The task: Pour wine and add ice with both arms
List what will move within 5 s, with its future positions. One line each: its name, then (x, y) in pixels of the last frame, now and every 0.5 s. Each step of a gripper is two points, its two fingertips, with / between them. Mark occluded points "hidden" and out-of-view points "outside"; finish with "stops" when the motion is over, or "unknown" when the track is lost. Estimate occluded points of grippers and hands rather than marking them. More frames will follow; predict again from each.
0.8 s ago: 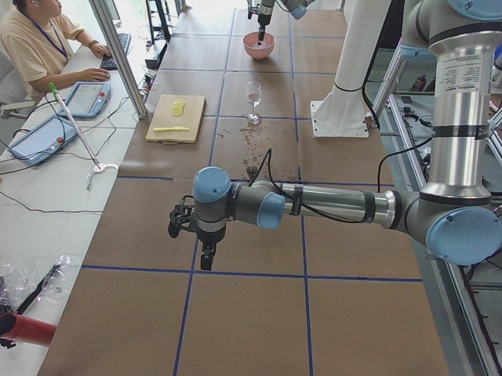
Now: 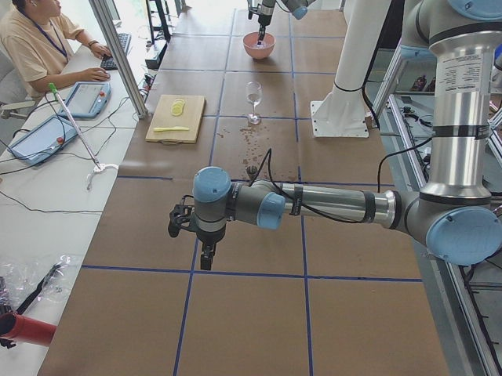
clear ice cube: (260, 45) (250, 41) (244, 44) (246, 60) (248, 70) (251, 76) (254, 81) (255, 89) (254, 97) stops
robot's left gripper: (208, 266)/(213, 240) (207, 266)/(213, 239) (207, 265)/(212, 238) (205, 263)/(211, 237) (205, 263)/(211, 237) (205, 264)/(211, 237) (206, 264)/(212, 238) (207, 265)/(213, 239) (207, 265)/(213, 239) (210, 268)/(221, 243) (212, 269)/(225, 244)
robot's right gripper: (259, 47)/(259, 44) (250, 41)/(250, 39) (243, 45)/(243, 43) (246, 65)/(246, 62) (249, 80)/(250, 77) (254, 83)/(255, 80) (255, 85)/(256, 78) (254, 81)/(255, 70) (240, 52)/(239, 41) (232, 24)/(229, 14) (239, 6)/outside

